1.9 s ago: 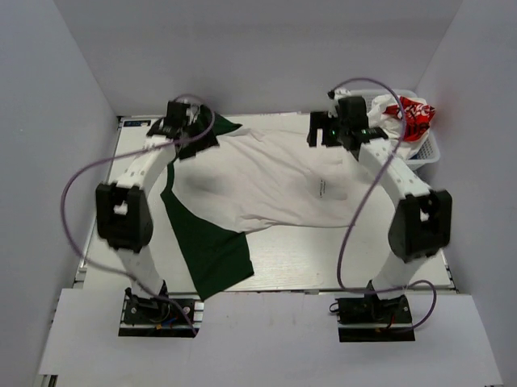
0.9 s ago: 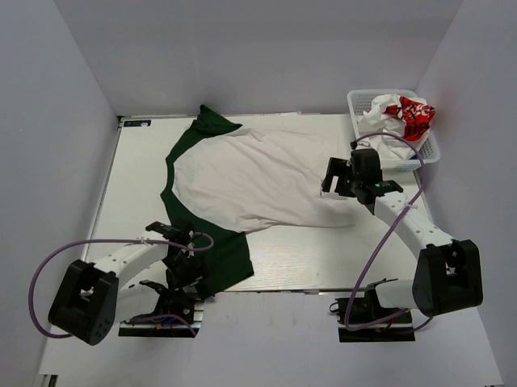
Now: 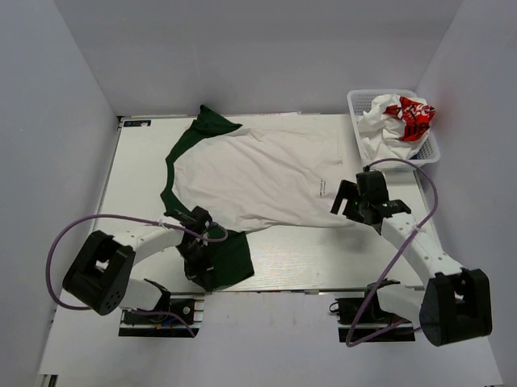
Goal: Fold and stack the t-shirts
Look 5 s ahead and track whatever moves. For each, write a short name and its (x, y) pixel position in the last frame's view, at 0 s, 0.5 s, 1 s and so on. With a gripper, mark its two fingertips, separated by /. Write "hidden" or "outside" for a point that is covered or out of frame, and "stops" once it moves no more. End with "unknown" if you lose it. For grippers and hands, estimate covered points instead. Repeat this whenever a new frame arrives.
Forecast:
white and green t-shirt: (250, 187) (251, 185) (252, 183) (255, 181) (259, 178) (259, 172) (259, 168) (258, 167) (258, 167) (257, 168) (252, 170)
robot's left gripper: (211, 289)/(211, 289) (218, 273)/(218, 273) (219, 269)/(219, 269) (218, 265)/(218, 265) (231, 207)/(231, 207) (218, 159)/(218, 159) (211, 141)/(211, 141) (195, 138)/(219, 136) (192, 182)/(215, 177) (189, 188)/(211, 182) (180, 191)/(202, 184)
robot's right gripper: (334, 208)/(358, 216) (338, 226)/(358, 234) (348, 226)/(348, 226) (352, 240)/(352, 240) (348, 212)/(348, 212) (350, 190)/(350, 190) (348, 176)/(348, 176) (328, 160)/(352, 166) (311, 180)/(333, 183) (310, 157)/(332, 162) (327, 194)/(350, 198)

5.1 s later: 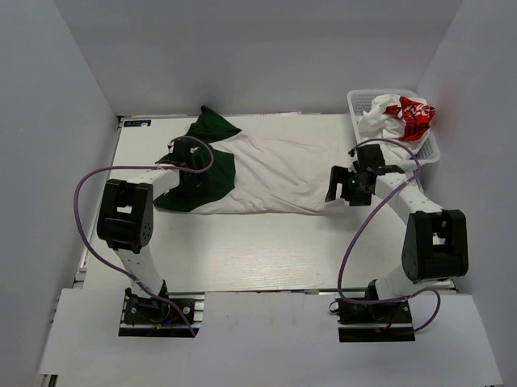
white and green t-shirt: (251, 170) (250, 170) (253, 169) (252, 172) (251, 173) (251, 173) (251, 172) (250, 170) (250, 171) (250, 171) (249, 183)
robot's left gripper: (179, 191)/(202, 184) (178, 191)/(201, 184) (176, 191)/(199, 183) (175, 191)/(197, 182) (175, 191)/(197, 182) (175, 191)/(197, 182) (175, 191)/(197, 183) (174, 192)/(196, 183) (174, 192)/(195, 183) (174, 192)/(195, 182) (173, 208)/(193, 195)
robot's right gripper: (326, 200)/(349, 203) (336, 202)/(336, 202) (355, 197)/(355, 197) (356, 201)/(367, 206) (327, 186)/(350, 191) (329, 192)/(349, 196) (336, 191)/(336, 191) (351, 175)/(351, 175) (345, 173)/(350, 174) (316, 170)/(339, 175) (312, 195)/(333, 202)

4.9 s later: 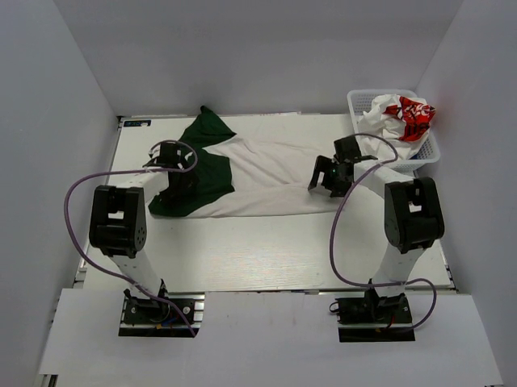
white and green t-shirt: (248, 173) (250, 205) (251, 221) (251, 225) (251, 225) (251, 225) (251, 225) (252, 226) (255, 232) (255, 237) (253, 239)
robot's left gripper: (173, 198)/(193, 186) (173, 251)/(192, 233) (175, 185)/(195, 168) (183, 157)/(203, 148) (194, 146)/(194, 146) (192, 152)/(192, 152) (187, 152)/(187, 152) (179, 176)/(179, 176) (180, 235)/(180, 235) (185, 257)/(185, 257) (181, 278)/(201, 258)
robot's right gripper: (309, 188)/(330, 195) (322, 223)/(344, 232) (325, 184)/(348, 191) (322, 176)/(346, 183) (321, 174)/(344, 181) (320, 168)/(340, 174) (330, 177)/(330, 177) (338, 165)/(338, 165) (343, 170)/(343, 170) (346, 179)/(346, 179) (350, 205)/(374, 215)

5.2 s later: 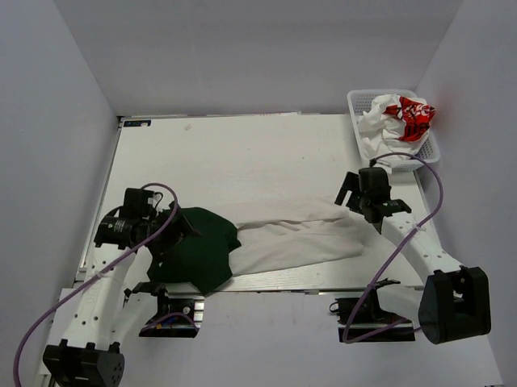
white and green t-shirt: (252, 240) (252, 237) (254, 218) (260, 185) (266, 184) (272, 184) (274, 186) (274, 186) (274, 181) (273, 165) (271, 160)
robot's left gripper: (180, 252)/(201, 234) (185, 243)/(205, 227) (191, 206)/(212, 194) (249, 130)/(263, 122) (268, 131)/(283, 125) (260, 134)/(280, 130) (237, 268)/(256, 265) (265, 272)/(265, 272) (269, 255)/(269, 255) (261, 193)/(261, 193) (253, 171)/(253, 171)
robot's right gripper: (340, 197)/(364, 206) (303, 210)/(324, 212) (309, 210)/(332, 213) (282, 274)/(299, 264) (278, 278)/(293, 262) (298, 244)/(323, 241) (318, 259)/(338, 262) (320, 256)/(323, 257) (319, 243)/(319, 243) (309, 189)/(309, 189) (299, 157)/(299, 157)

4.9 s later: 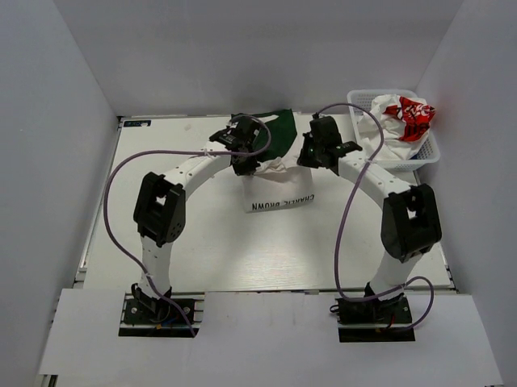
white and green t-shirt: (271, 160) (271, 160) (271, 160) (271, 160) (271, 160) (271, 160) (271, 160) (271, 197) (271, 227) stops
robot's left gripper: (251, 173)/(251, 173) (248, 172)/(251, 171) (236, 176)/(258, 169) (231, 196)/(254, 190) (233, 197)/(252, 192) (241, 210)/(251, 207) (250, 205)/(250, 205) (246, 251)/(246, 251) (229, 270)/(252, 269) (232, 186)/(258, 190) (241, 181)/(255, 187)
robot's right gripper: (300, 161)/(300, 161) (297, 158)/(297, 158) (283, 160)/(304, 163) (258, 157)/(275, 158) (274, 150)/(293, 152) (299, 188)/(317, 191) (305, 197)/(307, 198) (313, 241)/(313, 241) (315, 259)/(330, 258) (304, 204)/(328, 202) (313, 200)/(338, 199)

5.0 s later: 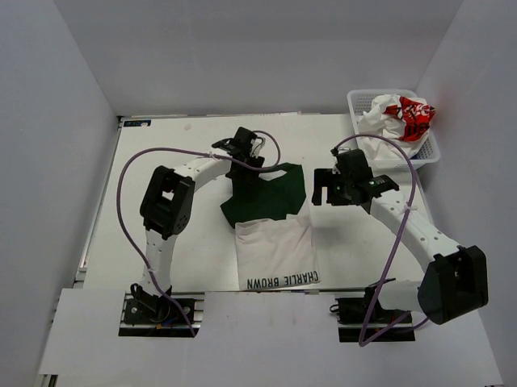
white and green t-shirt: (271, 227) (271, 227) (271, 227) (272, 225) (275, 222) (278, 219) (279, 218) (279, 218) (279, 218) (281, 211) (283, 192)
robot's left gripper: (240, 180)/(254, 185) (243, 186)/(258, 192) (244, 189)/(260, 197) (247, 200)/(252, 203) (255, 189)/(255, 189) (266, 178)/(269, 180) (244, 167)/(266, 174) (223, 250)/(247, 248) (247, 272)/(248, 272) (252, 261)/(252, 261) (270, 193)/(270, 193)
robot's right gripper: (313, 200)/(338, 199) (313, 202)/(337, 202) (311, 208)/(335, 208) (310, 207)/(333, 207) (308, 208)/(331, 208) (305, 208)/(328, 208) (307, 209)/(330, 208) (298, 265)/(319, 258) (295, 278)/(309, 275) (301, 265)/(301, 265) (315, 202)/(315, 202)

